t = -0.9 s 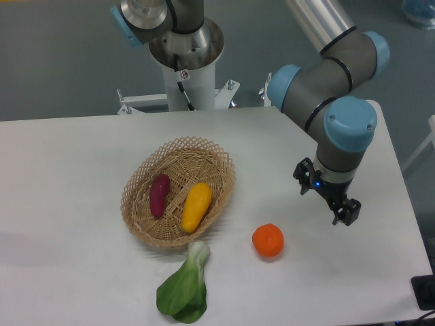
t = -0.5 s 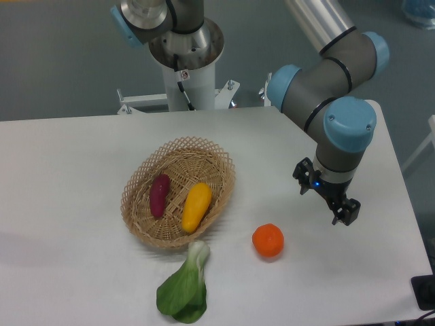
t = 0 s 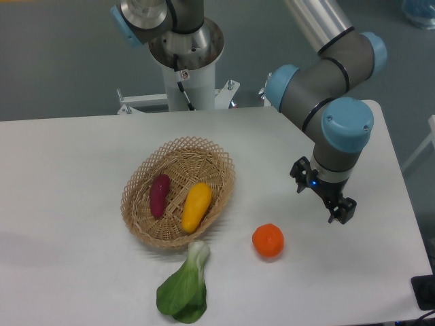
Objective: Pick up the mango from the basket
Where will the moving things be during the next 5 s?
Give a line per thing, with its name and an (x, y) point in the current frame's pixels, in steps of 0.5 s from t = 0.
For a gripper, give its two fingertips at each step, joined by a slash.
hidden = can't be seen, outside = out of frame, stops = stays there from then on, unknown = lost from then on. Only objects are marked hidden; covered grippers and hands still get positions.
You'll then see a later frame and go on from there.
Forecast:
yellow mango: (196, 207) (196, 207) (196, 207) (196, 207) (196, 207) (196, 207) (196, 207) (192, 208) (192, 204) (215, 201) (253, 203)
gripper: (332, 220)/(303, 192) (300, 207)/(272, 181) (261, 202)/(229, 182) (227, 199)/(195, 182) (213, 199)/(179, 187) (211, 207)/(176, 198) (210, 208)/(176, 198) (204, 209)/(183, 203) (198, 205)/(189, 202) (216, 201)/(207, 197) (260, 207)/(249, 203)

